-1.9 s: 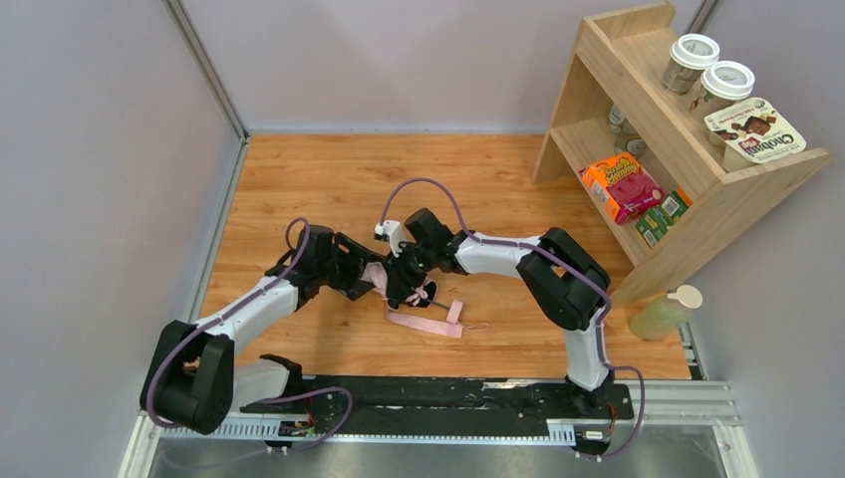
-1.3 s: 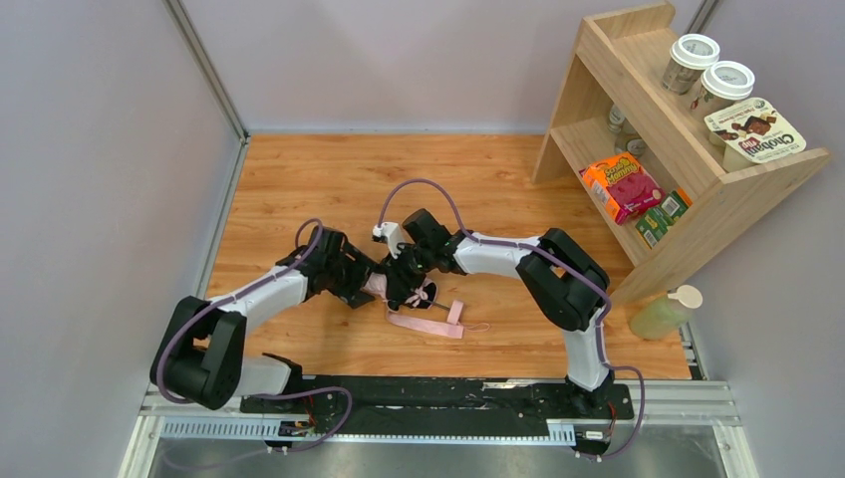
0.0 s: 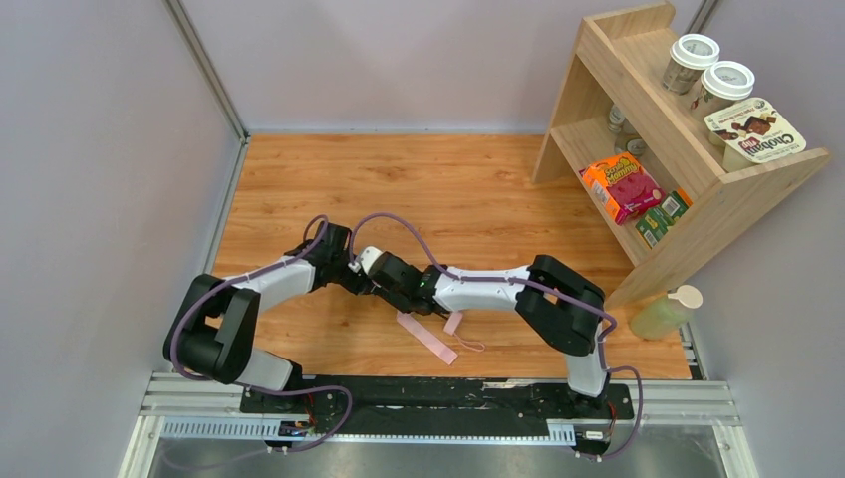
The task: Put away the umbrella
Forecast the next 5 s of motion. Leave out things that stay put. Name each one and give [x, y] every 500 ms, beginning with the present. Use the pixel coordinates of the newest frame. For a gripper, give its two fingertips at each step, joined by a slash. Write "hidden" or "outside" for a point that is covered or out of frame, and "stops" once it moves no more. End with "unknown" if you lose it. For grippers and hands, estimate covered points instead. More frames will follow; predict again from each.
pink folding umbrella: [401, 293] [402, 294] [403, 299] [403, 304] [403, 308] [403, 308] [403, 308] [403, 314] [403, 320] [403, 322] [400, 313]
robot's left gripper: [387, 285]/[388, 283] [373, 290]/[387, 270] [374, 293]/[388, 274] [385, 285]/[385, 285] [385, 294]/[387, 290] [383, 296]/[388, 288] [370, 299]/[386, 278] [383, 296]/[387, 290] [387, 297]/[387, 296] [383, 303]/[386, 299] [366, 307]/[379, 285]
robot's right gripper: [401, 299]/[406, 290] [391, 301]/[397, 293] [391, 301]/[395, 297] [390, 308]/[401, 299] [391, 320]/[408, 302] [399, 311]/[406, 302] [392, 312]/[398, 307] [393, 314]/[400, 312] [392, 329]/[410, 311] [400, 322]/[408, 313] [390, 315]/[397, 307]

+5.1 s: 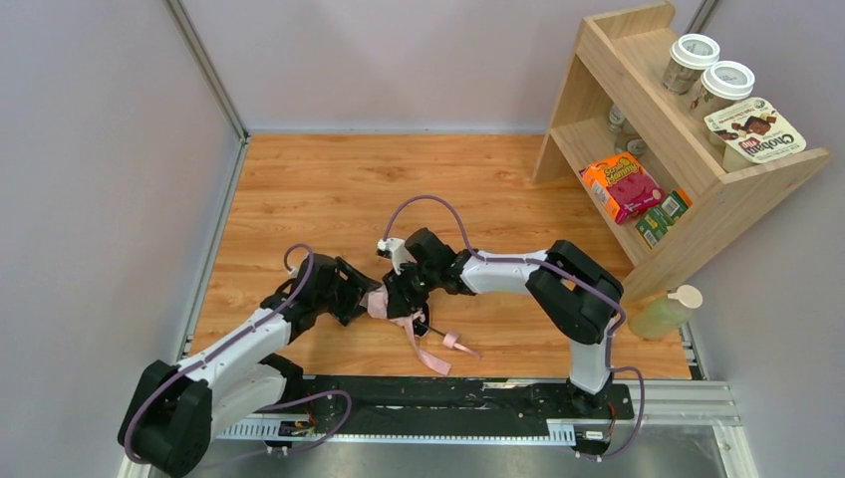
pink folding umbrella: [400, 312] [403, 313] [404, 318] [402, 320] [402, 312] [409, 298] [406, 285] [402, 268] [401, 256] [404, 238] [398, 203]
robot's left gripper: [366, 307]/[380, 285] [375, 305]/[389, 286] [390, 297]/[390, 297] [381, 301]/[381, 298] [373, 300]/[385, 279] [377, 294]/[391, 274] [381, 276]/[394, 257] [390, 256]/[400, 239] [399, 238]/[401, 235] [397, 216]/[400, 215] [381, 169]/[383, 168]
robot's right gripper: [390, 315]/[396, 307] [392, 315]/[398, 309] [395, 325]/[409, 310] [395, 317]/[400, 311] [397, 315]/[404, 306] [394, 306]/[403, 300] [395, 288]/[403, 285] [384, 270]/[391, 269] [388, 267]/[395, 265] [391, 265]/[411, 255] [399, 258]/[414, 249]

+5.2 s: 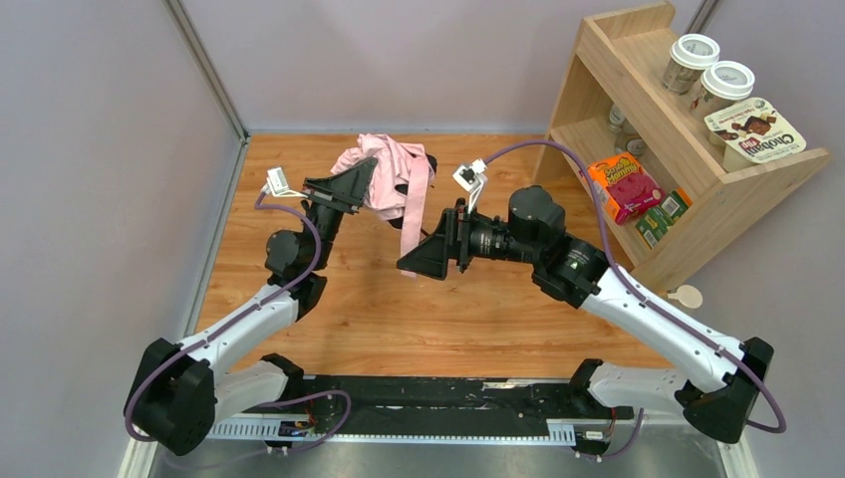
pink folding umbrella: [392, 184] [385, 174] [373, 123] [398, 117] [393, 132] [398, 143] [391, 137] [383, 136] [393, 136] [402, 136] [407, 135]
robot's left gripper: [371, 158]/[372, 157] [357, 150]/[357, 150] [346, 101]/[345, 101] [389, 89]/[383, 86] [353, 110]/[345, 106] [373, 121]/[366, 115] [368, 118]/[360, 113] [355, 118]/[348, 113] [375, 122]/[370, 117] [381, 115]/[376, 112] [379, 110]/[373, 109]
robot's right gripper: [398, 262]/[413, 249] [395, 229]/[396, 228] [373, 226]/[373, 226] [373, 216]/[373, 216] [387, 223]/[387, 223] [396, 250]/[396, 250] [390, 251]/[390, 251] [382, 274]/[383, 270] [402, 293]/[416, 257] [474, 253]/[505, 246] [464, 230]/[464, 272]

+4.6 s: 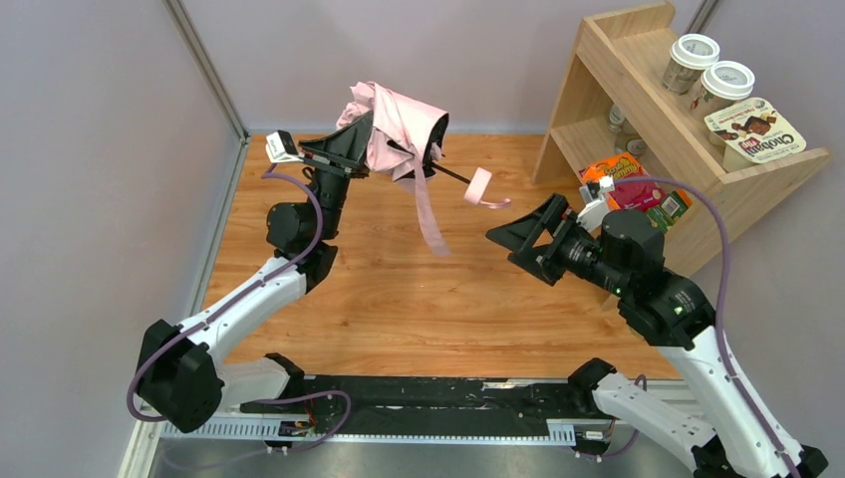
pink folding umbrella: [405, 136] [408, 135] [409, 124] [419, 102] [434, 126] [439, 161] [438, 193] [434, 223] [423, 254] [421, 276] [417, 301]
robot's left gripper: [379, 113]/[373, 111] [382, 111]/[376, 110] [380, 96]/[374, 97] [395, 75]/[388, 76] [408, 76]/[397, 77] [444, 126]/[434, 125] [421, 155]/[419, 151] [413, 198]/[419, 191] [399, 233]/[405, 226] [403, 260]/[411, 253] [397, 285]/[405, 278]
robot's right gripper: [487, 234]/[507, 255] [455, 209]/[450, 255] [430, 219]/[427, 241] [378, 231]/[378, 231] [378, 176]/[378, 176] [412, 168]/[412, 168] [437, 176]/[437, 176] [444, 171]/[444, 171] [437, 208]/[437, 208] [432, 246]/[432, 246] [421, 278]/[421, 278]

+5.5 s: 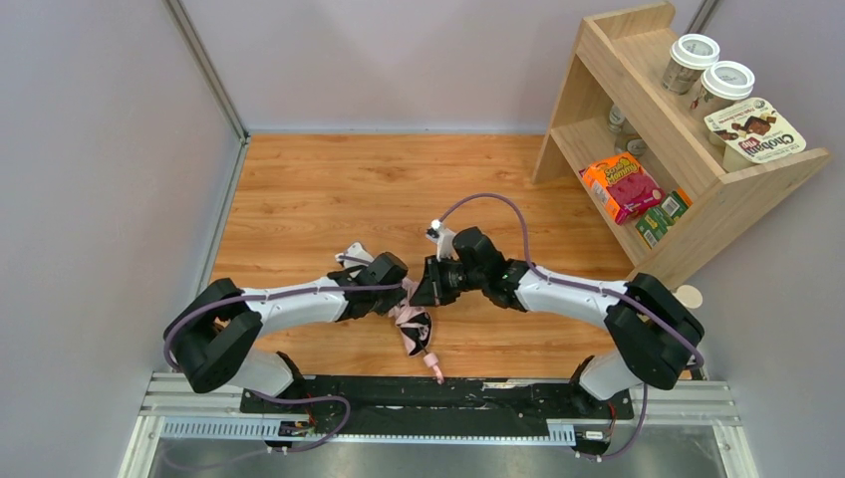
pink folding umbrella: [412, 320] [412, 316] [409, 314] [413, 306] [417, 303] [412, 307] [410, 307] [409, 309] [407, 309] [404, 307] [401, 305]
robot's right gripper: [409, 303]/[409, 303] [400, 312]/[400, 312] [393, 314]/[393, 314] [396, 303]/[396, 303] [401, 303]/[401, 303] [395, 305]/[395, 305] [389, 315]/[389, 315] [392, 310]/[392, 310] [394, 304]/[394, 304] [394, 302]/[395, 292] [381, 320]/[384, 293]

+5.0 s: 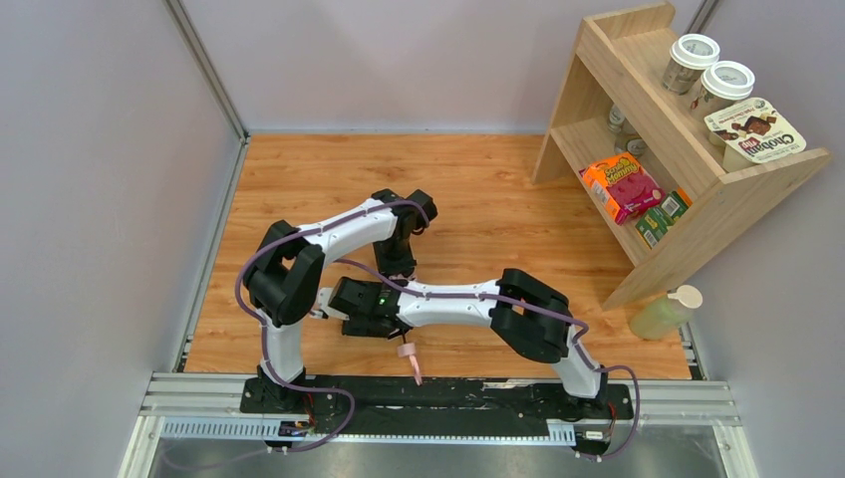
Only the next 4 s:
pink folding umbrella: [401, 305] [394, 277] [385, 245] [377, 212] [371, 218] [377, 236] [398, 270] [404, 279] [404, 279]
robot's left gripper: [387, 283]/[398, 281] [381, 283]/[392, 282] [360, 258]/[371, 255] [368, 194]/[379, 196] [361, 225]/[371, 225] [379, 225]/[387, 222] [379, 237]/[395, 229] [366, 217]/[380, 216] [295, 155]/[319, 192]
robot's right gripper: [381, 320]/[384, 293] [381, 320]/[388, 283] [426, 310]/[450, 270] [477, 272]/[515, 247] [479, 277]/[516, 254] [477, 279]/[514, 256] [472, 286]/[508, 262] [477, 269]/[520, 254] [613, 177]/[665, 169]

